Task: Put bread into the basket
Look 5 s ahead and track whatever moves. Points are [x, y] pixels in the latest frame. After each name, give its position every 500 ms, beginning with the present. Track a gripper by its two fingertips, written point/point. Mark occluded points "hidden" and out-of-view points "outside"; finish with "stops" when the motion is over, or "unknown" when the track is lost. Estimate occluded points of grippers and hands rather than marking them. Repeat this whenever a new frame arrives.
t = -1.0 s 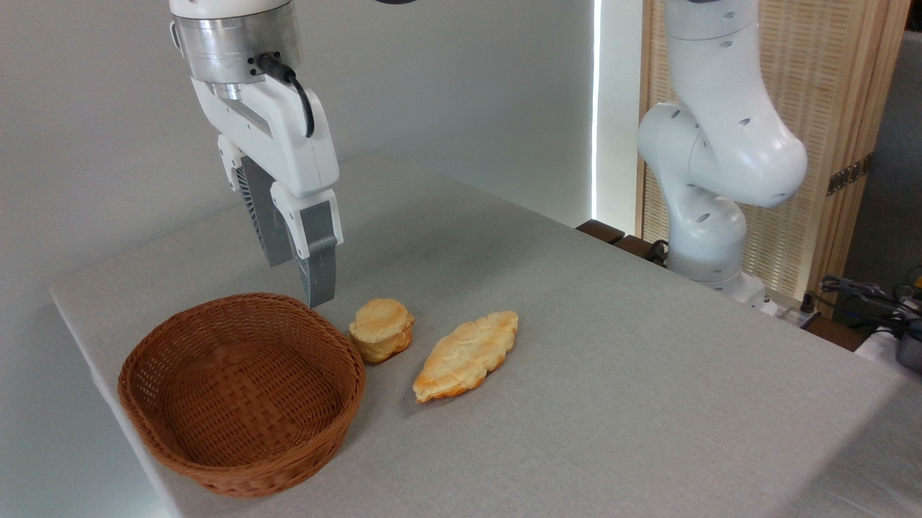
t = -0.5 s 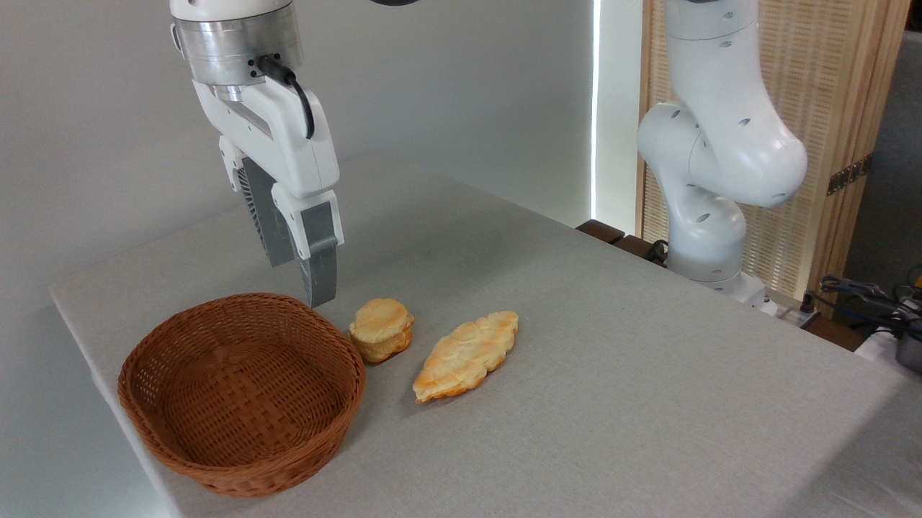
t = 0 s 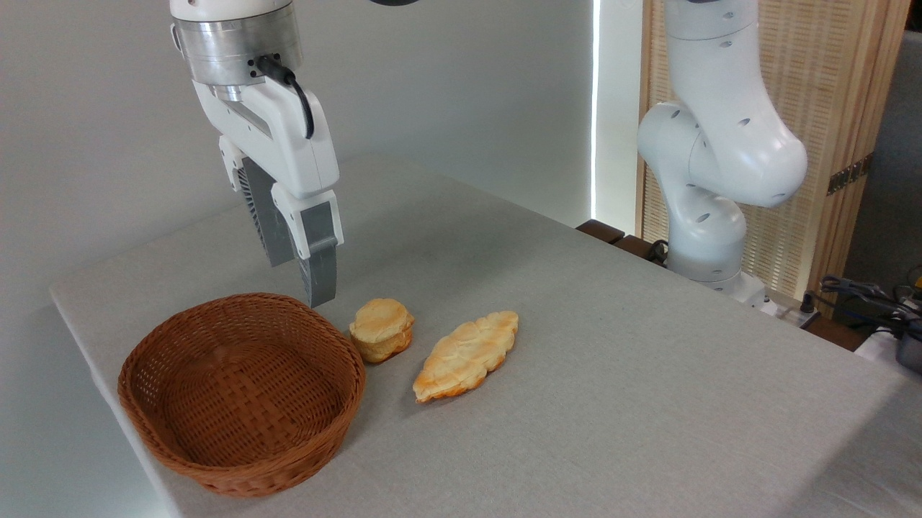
small round bread: [382, 329] [382, 329] [382, 329] [382, 329] [382, 329] [382, 329] [377, 327] [376, 322] [375, 317] [365, 283] [304, 295]
robot gripper: [282, 263]/[321, 302] [282, 263]/[321, 302] [285, 265]/[324, 305] [323, 268]/[362, 306] [360, 270]/[399, 307] [370, 294]/[402, 329] [367, 315]/[389, 348] [369, 312]/[386, 341] [370, 309]/[383, 334] [360, 277]/[375, 301] [298, 287]/[317, 312]

